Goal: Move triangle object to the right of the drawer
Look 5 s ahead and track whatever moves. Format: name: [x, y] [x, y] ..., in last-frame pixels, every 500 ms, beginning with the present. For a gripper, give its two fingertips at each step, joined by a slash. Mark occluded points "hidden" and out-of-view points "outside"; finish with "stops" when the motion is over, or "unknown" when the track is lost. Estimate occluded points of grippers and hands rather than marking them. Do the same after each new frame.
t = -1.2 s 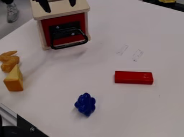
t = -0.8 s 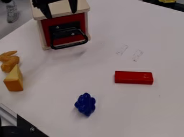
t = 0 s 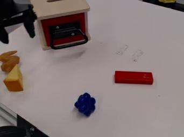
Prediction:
yellow cheese wedge: [14, 79] [14, 79] [15, 80] [17, 78] [19, 73] [46, 60] [88, 44] [113, 39] [122, 42] [122, 45] [122, 47]
black robot gripper: [6, 43]/[32, 37] [1, 65]/[25, 60] [4, 79]/[28, 76] [6, 78]/[29, 77] [8, 73]/[29, 74] [35, 59]/[55, 61] [79, 43]/[96, 44] [106, 38]/[121, 38] [115, 41]/[128, 41] [113, 44]/[129, 44] [112, 45]/[129, 46]

